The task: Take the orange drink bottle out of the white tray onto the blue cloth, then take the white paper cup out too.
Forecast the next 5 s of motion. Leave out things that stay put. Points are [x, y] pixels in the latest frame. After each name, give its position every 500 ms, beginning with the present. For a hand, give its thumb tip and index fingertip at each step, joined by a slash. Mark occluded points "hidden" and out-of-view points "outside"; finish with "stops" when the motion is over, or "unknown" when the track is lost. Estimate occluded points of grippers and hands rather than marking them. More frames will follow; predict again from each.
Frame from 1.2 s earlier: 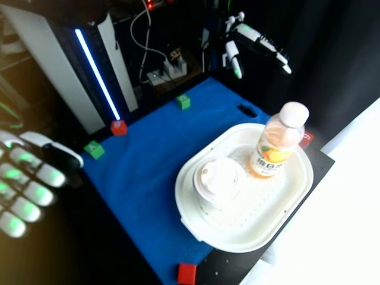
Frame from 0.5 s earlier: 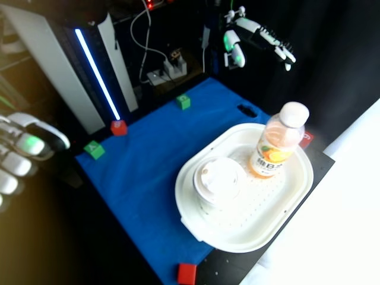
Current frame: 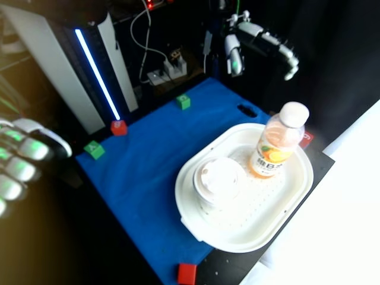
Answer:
orange drink bottle: [277, 142] [277, 142] [277, 142] [277, 142] [270, 129] [263, 116] [252, 103] [222, 87] [209, 88] [208, 98] [208, 98]
left robot hand: [69, 153]/[47, 153] [77, 150]/[59, 153] [85, 148]/[71, 153] [93, 145]/[83, 153] [95, 145]/[87, 156] [97, 144]/[91, 159] [98, 144]/[94, 162] [98, 144]/[93, 164] [97, 145]/[92, 165] [100, 141]/[102, 158] [132, 126]/[165, 132]
right robot hand: [237, 72]/[288, 77] [244, 85]/[306, 90] [250, 97]/[324, 103] [256, 109]/[341, 115] [249, 111]/[320, 118] [241, 112]/[298, 121] [230, 109]/[274, 121] [206, 91]/[241, 106] [196, 83]/[232, 96] [199, 77]/[245, 89] [213, 65]/[279, 81]

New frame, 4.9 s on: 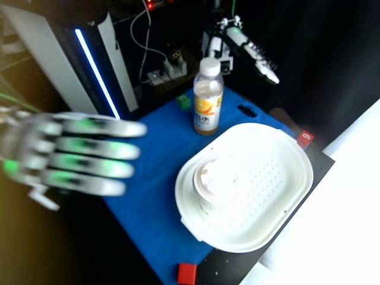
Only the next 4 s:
white paper cup with lid: [218, 185] [218, 185] [218, 185] [216, 183] [201, 175] [176, 164] [151, 153] [141, 149] [141, 149]
left robot hand: [115, 122]/[144, 129] [199, 144]/[246, 143] [215, 159]/[265, 164] [213, 163]/[258, 169] [196, 157]/[237, 160] [172, 146]/[212, 147] [148, 135]/[187, 134] [137, 112]/[173, 110] [133, 79]/[164, 78]
right robot hand: [211, 64]/[277, 82] [220, 71]/[285, 75] [220, 71]/[284, 76] [221, 72]/[283, 75] [222, 72]/[284, 74] [223, 72]/[285, 72] stops

